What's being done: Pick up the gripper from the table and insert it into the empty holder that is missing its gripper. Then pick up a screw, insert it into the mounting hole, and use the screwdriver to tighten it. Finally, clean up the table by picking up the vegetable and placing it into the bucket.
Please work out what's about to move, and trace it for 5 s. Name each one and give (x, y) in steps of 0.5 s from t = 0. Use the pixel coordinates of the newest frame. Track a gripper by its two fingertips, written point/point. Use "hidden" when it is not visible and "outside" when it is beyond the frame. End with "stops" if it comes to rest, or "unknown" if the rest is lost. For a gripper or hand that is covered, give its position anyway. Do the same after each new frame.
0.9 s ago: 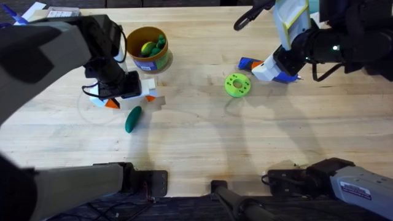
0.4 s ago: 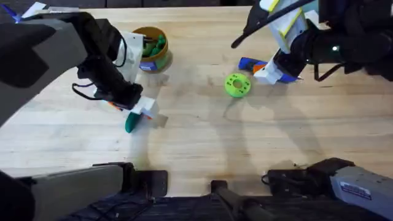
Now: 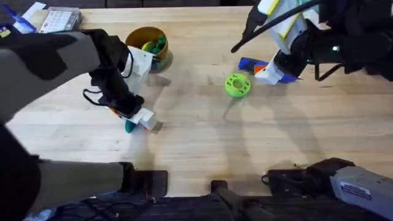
dark green toy cucumber: (133, 119) (133, 119) (125, 90) (122, 15) (141, 42) stops
robot's left gripper: (124, 117)/(147, 127) (125, 117)/(148, 125) (130, 91)/(130, 91) (126, 10)/(126, 10) (139, 40)/(150, 39) (118, 22)/(149, 20) (106, 15)/(144, 12) (107, 19)/(145, 16) stops

